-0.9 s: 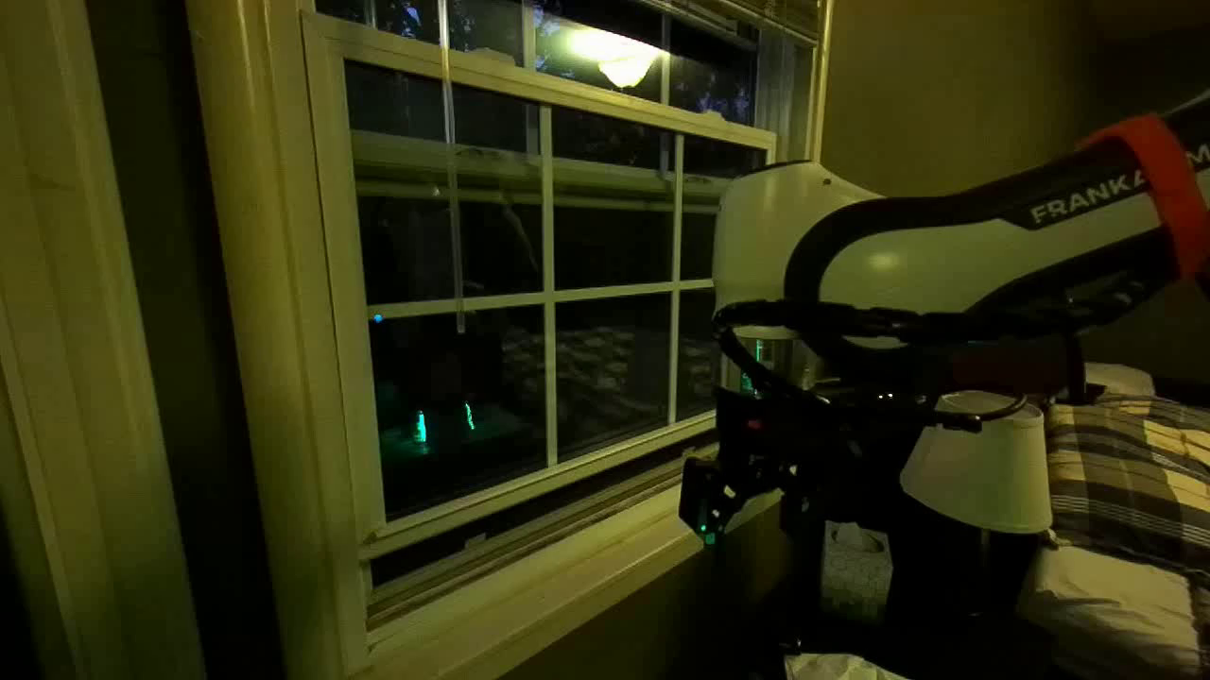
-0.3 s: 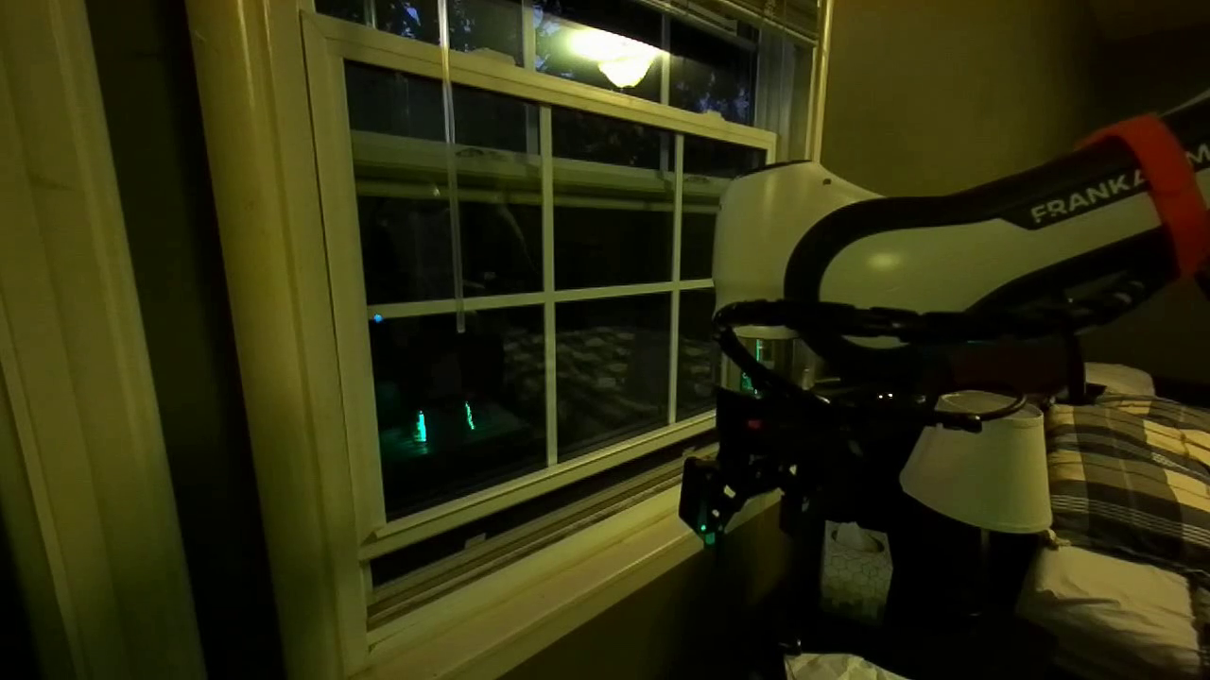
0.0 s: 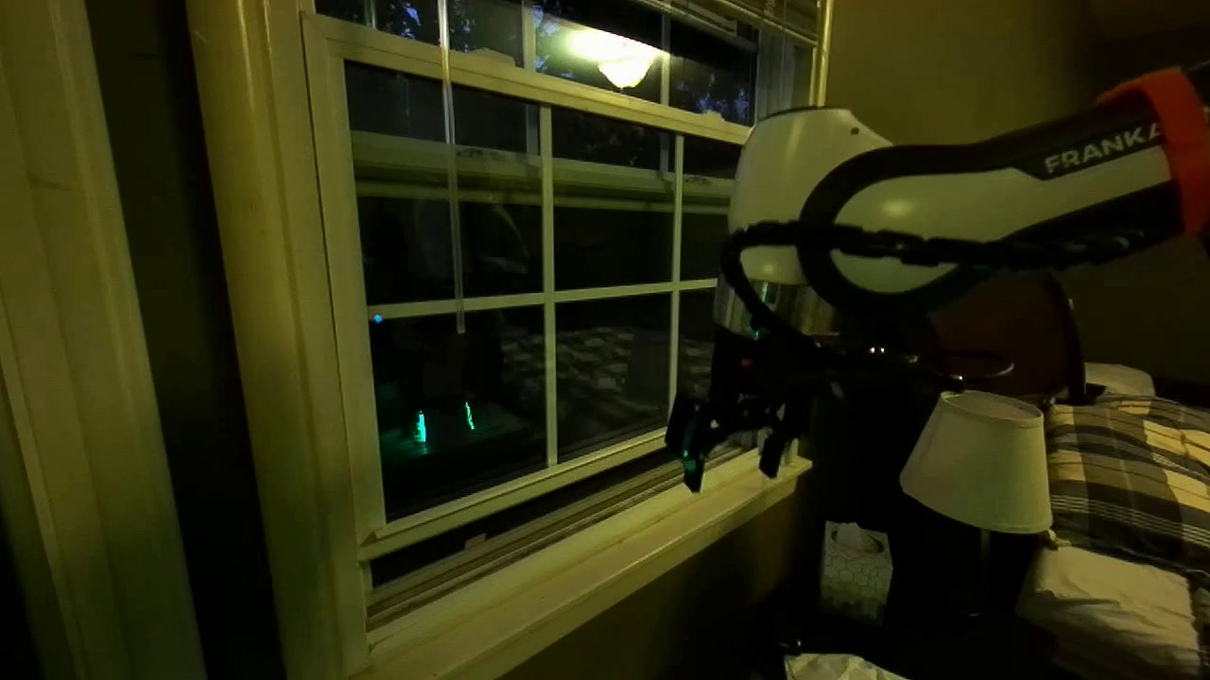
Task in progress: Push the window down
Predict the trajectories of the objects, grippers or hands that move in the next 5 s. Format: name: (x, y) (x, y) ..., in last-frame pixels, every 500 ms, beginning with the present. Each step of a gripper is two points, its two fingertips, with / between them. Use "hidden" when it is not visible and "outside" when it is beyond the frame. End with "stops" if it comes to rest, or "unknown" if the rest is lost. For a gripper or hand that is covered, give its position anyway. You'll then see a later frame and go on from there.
white-framed sliding window sash: (539, 283) (539, 283) (539, 283) (539, 283) (539, 283) (539, 283) (539, 283) (539, 285) (539, 290) (539, 305) (539, 327)
gripper: (764, 472)/(695, 485) (766, 309)/(702, 308) (762, 173)/(702, 175) (749, 121)/(690, 119) (727, 88)/(671, 80) (681, 72)/(630, 59) (657, 65)/(609, 51) (646, 84)/(601, 71) (642, 94)/(597, 83) (641, 116)/(597, 106) (640, 138)/(598, 130)

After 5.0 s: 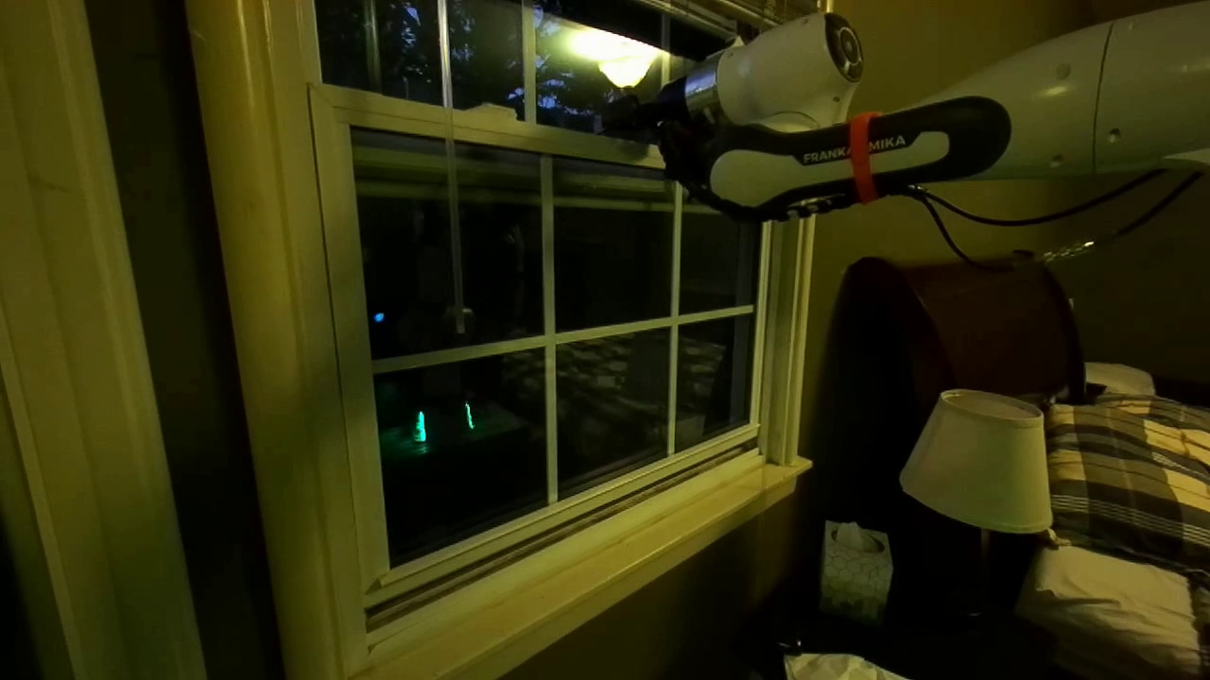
gripper: (640, 138)/(598, 130) (641, 141)/(600, 132) (642, 143)/(602, 135) (643, 141)/(604, 132) (642, 142)/(603, 134) (636, 144)/(595, 137) (619, 142)/(580, 131) (633, 140)/(594, 135) (632, 141)/(592, 135) (636, 154)/(594, 150) (688, 234)/(649, 246)

